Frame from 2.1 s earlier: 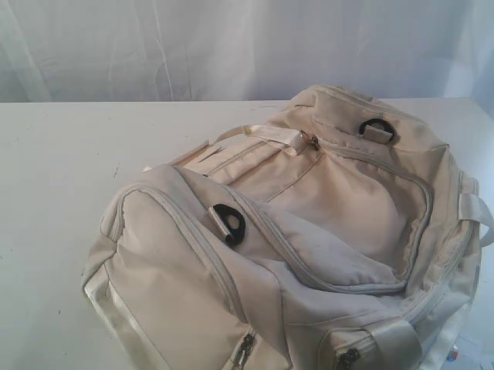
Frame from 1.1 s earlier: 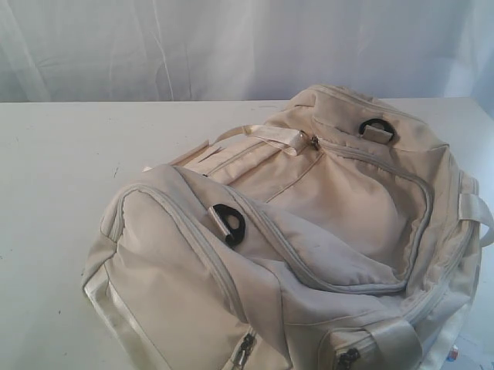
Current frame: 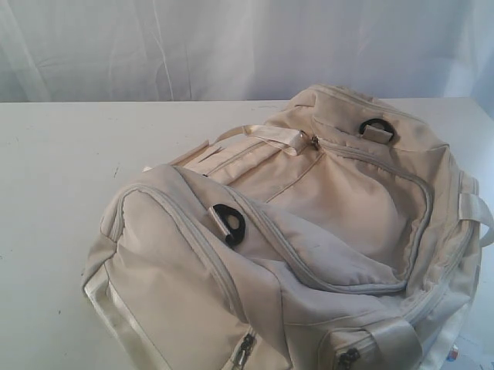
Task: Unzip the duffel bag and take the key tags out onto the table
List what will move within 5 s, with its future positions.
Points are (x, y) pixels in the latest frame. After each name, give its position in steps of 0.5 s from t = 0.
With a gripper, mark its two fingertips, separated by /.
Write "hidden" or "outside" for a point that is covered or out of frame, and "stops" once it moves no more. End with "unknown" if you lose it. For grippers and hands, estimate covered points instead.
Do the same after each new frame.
beige duffel bag: (292, 245) (292, 245) (292, 245) (292, 245) (292, 245) (291, 245) (282, 245) (263, 249) (238, 248) stops
robot's left gripper: outside outside (33, 259)/(34, 262) (174, 278)/(174, 283) (283, 264)/(287, 354) (287, 299)/(289, 346) (186, 324)/(184, 339) (94, 285)/(92, 299) (58, 250)/(59, 263) (49, 246)/(55, 270) (47, 250)/(71, 305)
robot's right gripper: outside outside outside outside outside outside outside outside outside outside (406, 137)/(406, 137)

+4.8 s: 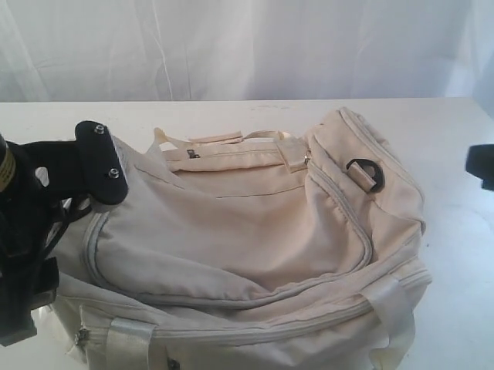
beige duffel bag: (235, 247) (235, 247) (235, 247) (235, 247) (235, 247) (235, 247) (237, 245) (241, 236) (240, 238) (240, 240) (239, 242)
robot's left gripper: (36, 241)/(58, 300) (60, 255)/(84, 307) (64, 256)/(89, 307) (65, 256)/(91, 307) (65, 256)/(91, 307) (66, 257)/(92, 308) (66, 257)/(92, 308) (66, 257)/(92, 308) (61, 253)/(87, 303) (61, 251)/(88, 301) (59, 217)/(89, 267)
robot's right gripper: (465, 163)/(465, 163) (334, 98)/(334, 98) (271, 124)/(271, 124) (292, 139)/(292, 139) (266, 114)/(270, 113) (277, 156)/(303, 149) (285, 146)/(286, 146) (288, 63)/(288, 62) (290, 61)/(313, 58) (327, 55)/(366, 45) (388, 97)/(431, 86)

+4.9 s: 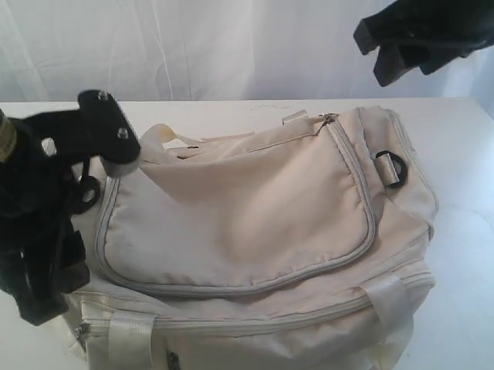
beige duffel bag: (239, 242) (237, 242) (235, 242) (232, 242) (228, 243) (225, 243) (219, 243) (212, 244) stops
robot's left gripper: (65, 234)/(93, 283) (77, 279)/(83, 345) (54, 299)/(54, 304) (29, 261)/(30, 267) (111, 275)/(99, 349) (54, 266)/(52, 277) (39, 230)/(39, 274) (21, 164)/(65, 210) (49, 223)/(86, 263) (60, 222)/(98, 261) (61, 222)/(98, 261)
robot's right gripper: (377, 81)/(419, 70) (408, 177)/(451, 165) (400, 168)/(443, 156) (399, 162)/(442, 150) (397, 158)/(440, 146) (396, 153)/(439, 142) (388, 137)/(431, 126) (338, 100)/(373, 97) (284, 125)/(321, 126) (308, 142)/(311, 142) (307, 129)/(311, 129)

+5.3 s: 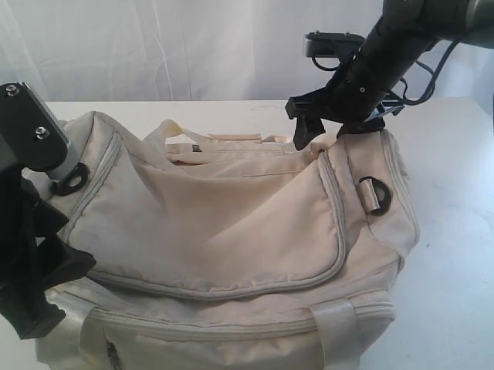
robot's left gripper: (61, 222)/(99, 261) (62, 222)/(99, 261) (62, 222)/(100, 260) (68, 216)/(106, 254) (74, 209)/(112, 247) (74, 209)/(112, 247) (74, 209)/(112, 247) (76, 204)/(115, 241) (183, 173)/(218, 182) (265, 156)/(296, 150) (274, 147)/(299, 139)
robot's right gripper: (293, 148)/(333, 146) (303, 156)/(307, 155) (302, 120)/(305, 120) (309, 130)/(312, 129) (299, 118)/(321, 106) (298, 178)/(312, 164) (295, 107)/(297, 106) (296, 116)/(331, 95) (366, 178)/(407, 157) (379, 166)/(425, 145) (342, 245)/(378, 228)

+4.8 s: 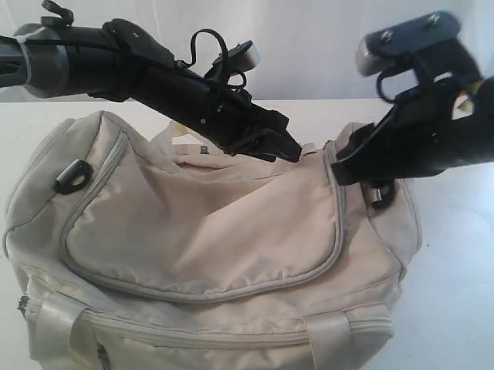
robot's left gripper: (280, 157)/(308, 151) (280, 150)/(304, 141) (295, 159)/(318, 149) (315, 132)/(317, 131) (302, 115)/(304, 115) (301, 116)/(303, 115) (301, 116)/(303, 115) (299, 118)/(301, 117) (299, 116)/(301, 115) (298, 113)/(300, 112) (298, 111)/(300, 110)
robot's right gripper: (339, 164)/(379, 147) (349, 257)/(385, 239) (351, 258)/(388, 241) (351, 258)/(388, 240) (341, 182)/(380, 165) (301, 164)/(323, 128) (291, 185)/(302, 152) (307, 140)/(307, 139) (331, 149)/(332, 148) (343, 204)/(344, 203) (362, 259)/(363, 258)

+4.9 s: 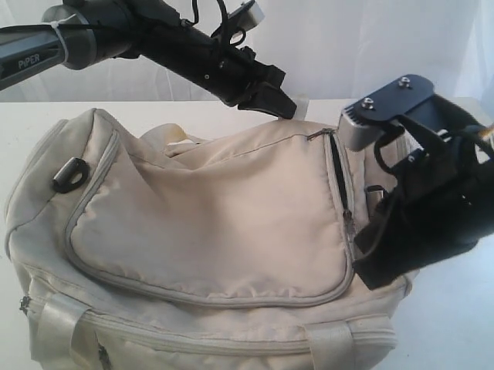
robot's left gripper: (298, 111)/(300, 111) (297, 109)/(299, 108) (297, 108)/(299, 108) (273, 105)/(304, 97) (245, 76)/(265, 73) (193, 165)/(195, 166) (282, 241)/(285, 243) (297, 256)/(326, 285) (297, 255)/(326, 285) (312, 254)/(334, 293) (315, 276)/(337, 316)
robot's right gripper: (359, 248)/(360, 247) (357, 320)/(357, 319) (319, 350)/(319, 350) (334, 263)/(368, 234) (370, 196)/(411, 171) (385, 183)/(391, 180) (325, 203)/(361, 187) (320, 223)/(348, 218) (334, 215)/(336, 215) (333, 211)/(336, 211) (336, 211)/(338, 211)

